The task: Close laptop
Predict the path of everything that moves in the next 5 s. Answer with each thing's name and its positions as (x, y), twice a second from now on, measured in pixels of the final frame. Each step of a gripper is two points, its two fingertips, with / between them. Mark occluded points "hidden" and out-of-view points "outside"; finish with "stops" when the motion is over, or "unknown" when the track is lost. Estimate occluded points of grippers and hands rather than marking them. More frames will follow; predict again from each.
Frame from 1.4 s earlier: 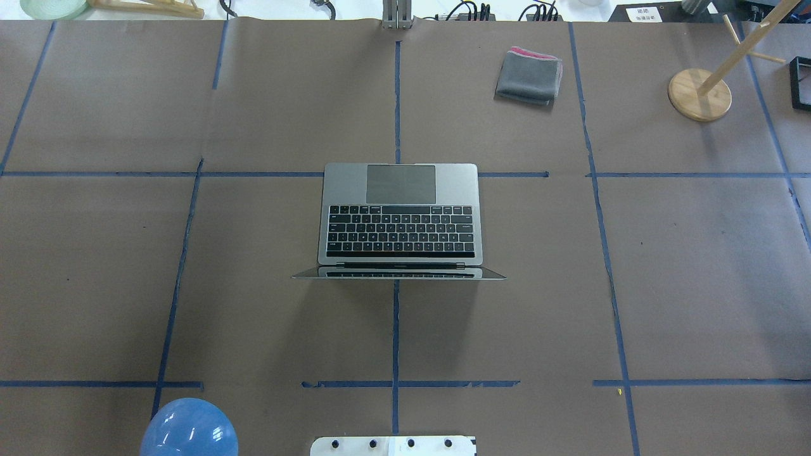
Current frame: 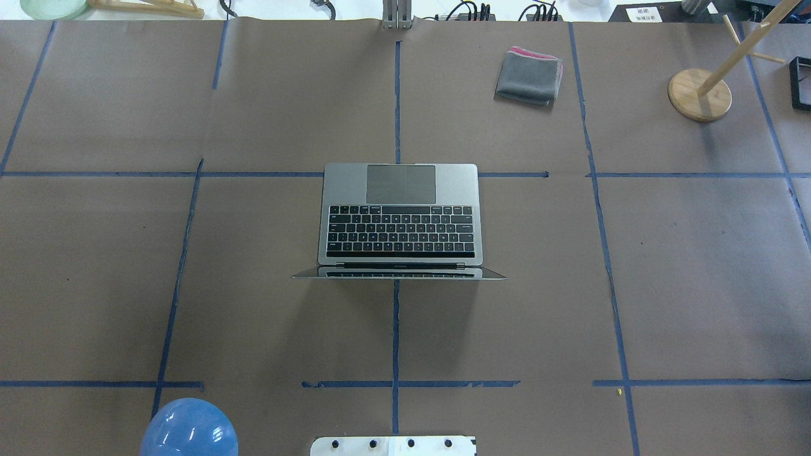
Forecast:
robot's left gripper: outside outside/(13, 178) (78, 217)/(112, 232) (189, 277)/(217, 291) (263, 320)/(290, 332) (305, 329)/(306, 330) (316, 315)/(317, 315) (318, 304)/(318, 304) (317, 293)/(318, 293) (315, 287)/(316, 287) (311, 273)/(311, 273)
robot's right gripper: outside (712, 227)/(750, 232) (635, 269)/(672, 271) (564, 323)/(600, 321) (533, 351)/(553, 348) (499, 352)/(499, 352) (482, 337)/(482, 337) (487, 325)/(487, 325) (493, 309)/(493, 309) (498, 292)/(498, 292) (489, 286)/(489, 286)

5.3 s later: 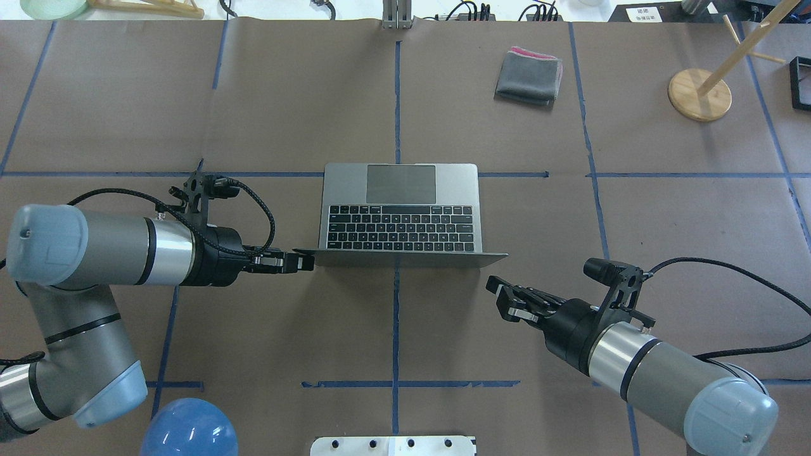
robot's left gripper: (313, 257)/(313, 257) (308, 239)/(308, 239) (309, 226)/(309, 226) (315, 216)/(315, 216) (323, 207)/(324, 207) (326, 207)/(326, 207) (331, 204)/(333, 204) (289, 193)/(313, 189) (176, 161)/(219, 162) (13, 135)/(61, 150) outside
robot's right gripper: (491, 277)/(491, 277) (487, 247)/(487, 247) (483, 224)/(483, 224) (471, 202)/(471, 202) (469, 188)/(469, 188) (465, 197)/(465, 197) (465, 190)/(470, 191) (487, 168)/(520, 180) (589, 161)/(636, 167) (725, 159)/(774, 155) outside

